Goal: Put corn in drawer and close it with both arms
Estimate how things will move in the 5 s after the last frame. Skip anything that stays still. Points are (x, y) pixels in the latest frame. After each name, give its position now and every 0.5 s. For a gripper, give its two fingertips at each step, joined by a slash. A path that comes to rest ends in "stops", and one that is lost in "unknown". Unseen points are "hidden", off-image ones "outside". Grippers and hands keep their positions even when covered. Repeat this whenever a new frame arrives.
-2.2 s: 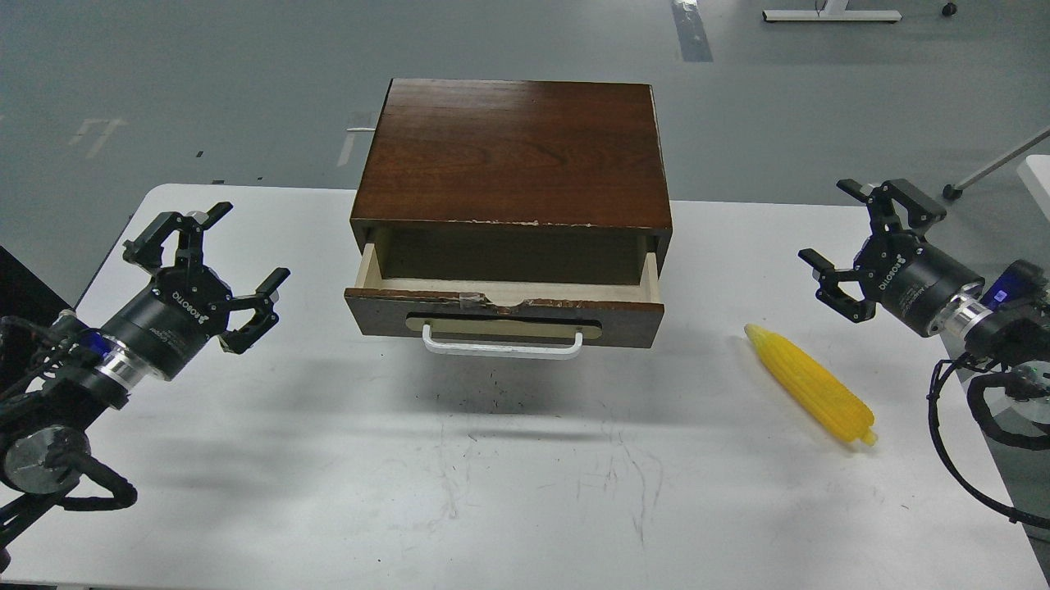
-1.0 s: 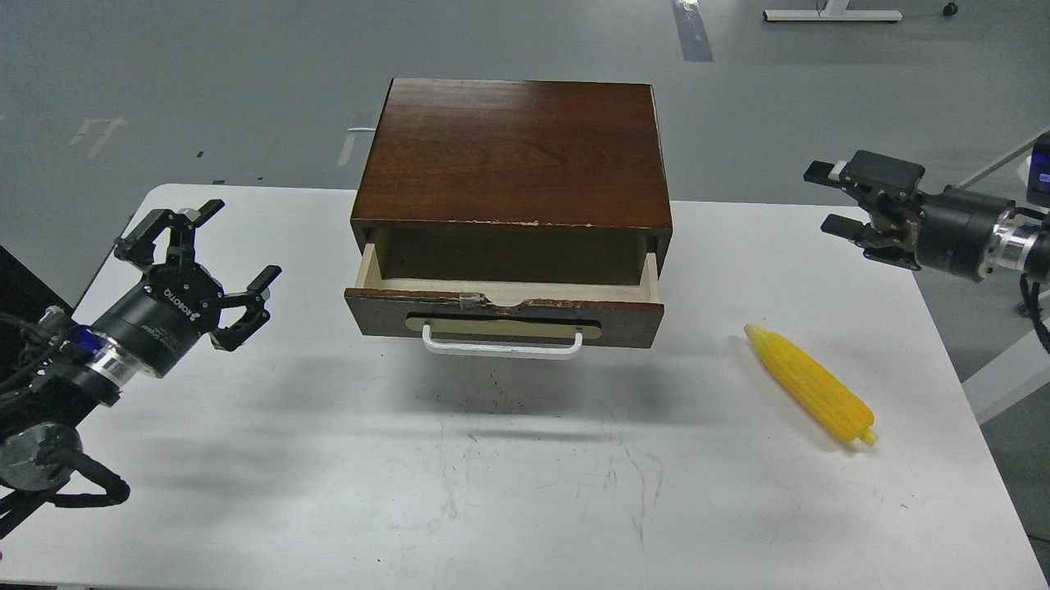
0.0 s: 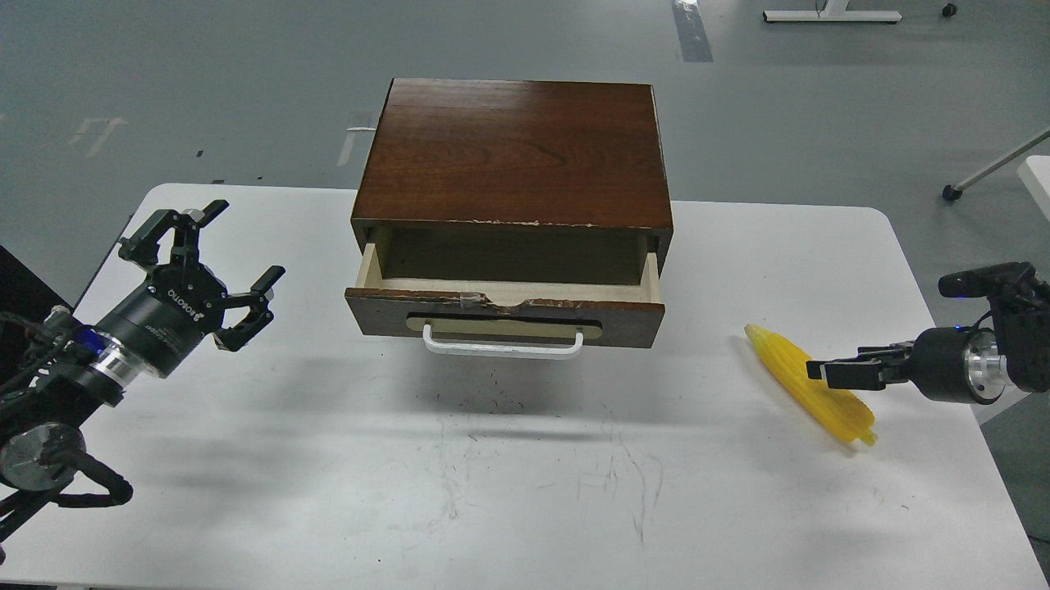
yellow corn cob: (810, 383) (776, 309) (728, 208) (681, 107) (598, 156) (556, 209) (514, 261) (518, 267) (543, 275) stops
robot's left gripper: (220, 201)/(275, 261) (221, 202)/(276, 262) (219, 201)/(275, 260) (217, 195)/(273, 255) (203, 191)/(259, 252) (197, 191)/(253, 253) stops
robot's right gripper: (814, 364)/(860, 354) (812, 388)/(842, 380) (813, 334)/(821, 332) (708, 115)/(717, 109) (539, 208)/(543, 196) (529, 254)/(532, 237) (532, 275)/(538, 239) (533, 285)/(543, 234) (523, 262)/(537, 202) (594, 53)/(643, 54) (798, 107)/(783, 168)

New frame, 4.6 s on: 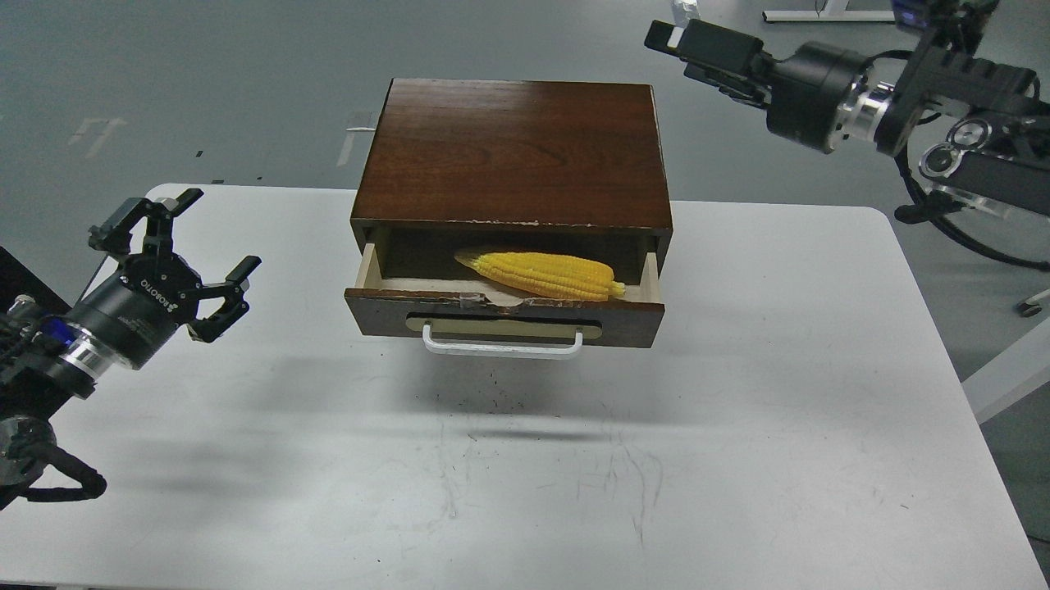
wooden drawer with white handle: (505, 290) (505, 290) (505, 290) (505, 290) (505, 290) (505, 290) (505, 290) (505, 290) (505, 284) (506, 272) (508, 253)
robot's left gripper: (194, 190)/(250, 251) (193, 192)/(249, 253) (194, 179)/(243, 242) (260, 45)/(280, 100) (477, 314)/(477, 314) (504, 451)/(504, 451) (503, 373)/(503, 373) (497, 364)/(497, 364) (493, 361)/(493, 361) (480, 336)/(480, 336) (468, 314)/(468, 314)
robot's right gripper: (666, 32)/(699, 66) (812, 141)/(787, 202) (806, 179)/(771, 238) (810, 179)/(775, 238) (807, 186)/(775, 245) (809, 199)/(778, 257) (809, 202)/(777, 260) (808, 203)/(777, 261) (809, 203)/(778, 261) (812, 206)/(781, 264) (813, 214)/(782, 271)

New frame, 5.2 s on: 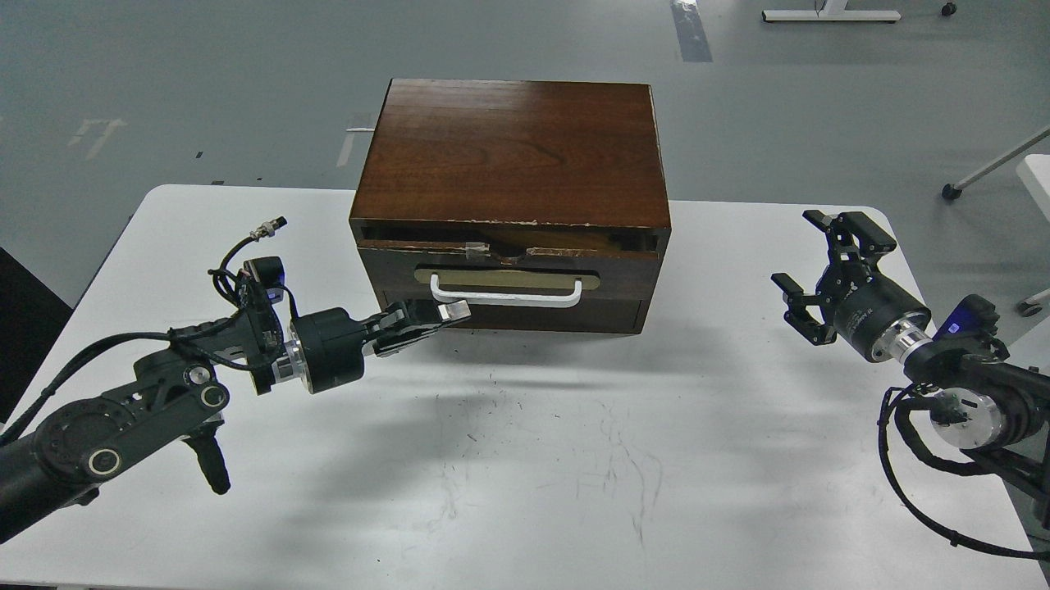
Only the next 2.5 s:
robot's left gripper: (467, 307)/(467, 307) (465, 289)/(465, 289) (460, 283)/(460, 283) (463, 295)/(462, 297) (319, 116)/(352, 184) (164, 123)/(220, 188)

